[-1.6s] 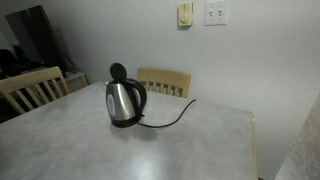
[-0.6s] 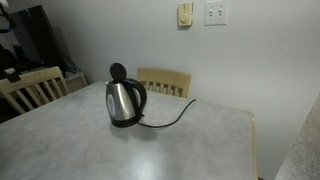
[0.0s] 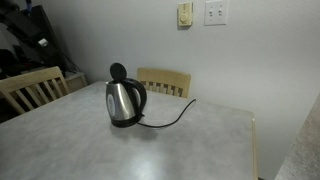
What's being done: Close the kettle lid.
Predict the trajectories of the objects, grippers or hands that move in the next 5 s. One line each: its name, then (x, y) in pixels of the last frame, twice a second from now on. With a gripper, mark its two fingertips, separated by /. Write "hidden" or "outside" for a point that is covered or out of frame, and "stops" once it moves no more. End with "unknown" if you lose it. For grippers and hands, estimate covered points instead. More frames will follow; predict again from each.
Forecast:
gripper: (55, 51)/(49, 54) (63, 45)/(59, 49) (66, 42)/(62, 45) (84, 31)/(77, 33) (101, 54)/(88, 52) (107, 61)/(93, 59) (108, 54)/(91, 57) (121, 49)/(100, 55) (129, 56)/(116, 60) (121, 67)/(119, 67) (118, 68)/(118, 68)

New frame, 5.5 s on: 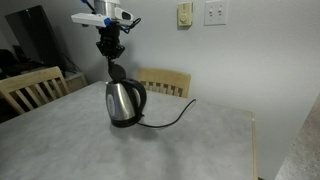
black kettle lid: (117, 73) (117, 73) (116, 74) (116, 75) (116, 78) stops
gripper: (112, 67)/(112, 67) (114, 69)/(114, 68) (116, 69)/(116, 69) (116, 73)/(116, 73) (114, 79)/(114, 79) (113, 81)/(113, 81) (114, 81)/(114, 81) (113, 79)/(113, 79) (113, 78)/(113, 78) (115, 77)/(115, 77) (116, 77)/(116, 77)

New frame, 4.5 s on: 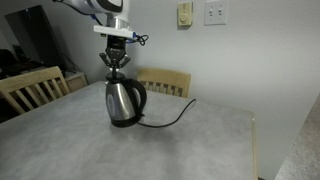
gripper: (115, 77)/(115, 77) (116, 77)/(116, 77) (119, 79)/(112, 78) (122, 77)/(110, 75) (129, 71)/(127, 70) (128, 70)/(128, 70) (110, 73)/(110, 73) (112, 74)/(111, 74) (111, 81)/(111, 81) (109, 80)/(109, 80) (108, 71)/(108, 71)

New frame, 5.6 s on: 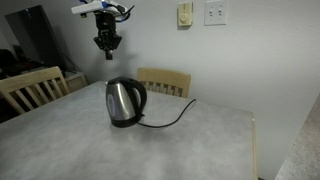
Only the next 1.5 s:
gripper: (111, 60)/(110, 60) (116, 60)/(106, 60) (119, 58)/(103, 59) (119, 59)/(102, 59)

